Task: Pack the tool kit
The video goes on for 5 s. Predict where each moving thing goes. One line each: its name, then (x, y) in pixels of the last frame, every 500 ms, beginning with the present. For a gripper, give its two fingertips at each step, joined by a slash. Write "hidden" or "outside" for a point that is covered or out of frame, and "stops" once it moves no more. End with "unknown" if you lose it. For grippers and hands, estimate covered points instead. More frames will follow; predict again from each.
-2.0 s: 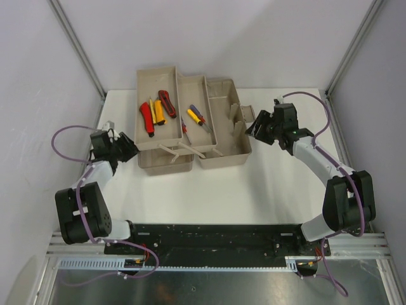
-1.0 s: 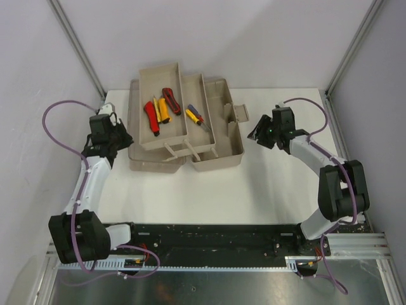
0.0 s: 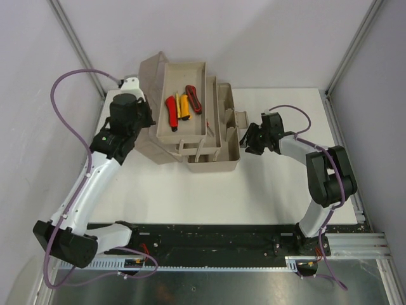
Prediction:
beige toolbox with translucent lid: (188, 114) (194, 116) (200, 118) (210, 122) (213, 123) (213, 123) (213, 123) (212, 124) (209, 124) (208, 124) (200, 123)
robot's left gripper: (150, 110)/(150, 110) (177, 109)/(177, 109) (195, 115)/(206, 117) (208, 115)/(231, 121) (198, 107)/(222, 110) (182, 110)/(202, 107) (184, 123)/(204, 121) (184, 123)/(203, 121) (184, 124)/(202, 121) (183, 122)/(202, 120) (177, 116)/(195, 115)
robot's right gripper: (237, 146)/(245, 150) (237, 147)/(244, 152) (237, 146)/(245, 151) (238, 145)/(245, 150) (248, 142)/(255, 148) (262, 139)/(268, 146) (247, 130)/(252, 136) (240, 120)/(244, 126) (234, 114)/(232, 123) (233, 114)/(230, 123) (228, 119)/(226, 128)

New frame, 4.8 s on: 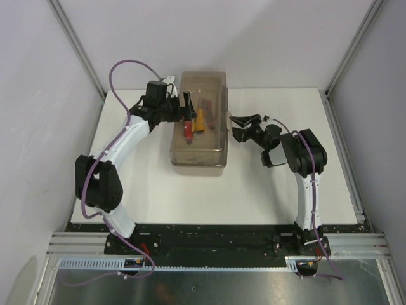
robot's left gripper: (178, 117)/(197, 116) (176, 115)/(195, 115) (175, 114)/(194, 114) (172, 113)/(192, 113) (172, 113)/(192, 113) (173, 113)/(192, 113) (176, 114)/(192, 114) (176, 113)/(193, 113) (146, 111)/(169, 111) (105, 146)/(131, 139) (101, 160)/(126, 153)
robot's right gripper: (229, 118)/(227, 127) (226, 121)/(225, 130) (225, 125)/(230, 136) (234, 131)/(237, 134) (233, 125)/(235, 126) (229, 128)/(230, 128) (225, 129)/(225, 130) (226, 130)/(228, 131) (261, 118)/(277, 125) (316, 134)/(334, 147) (348, 157)/(368, 173)

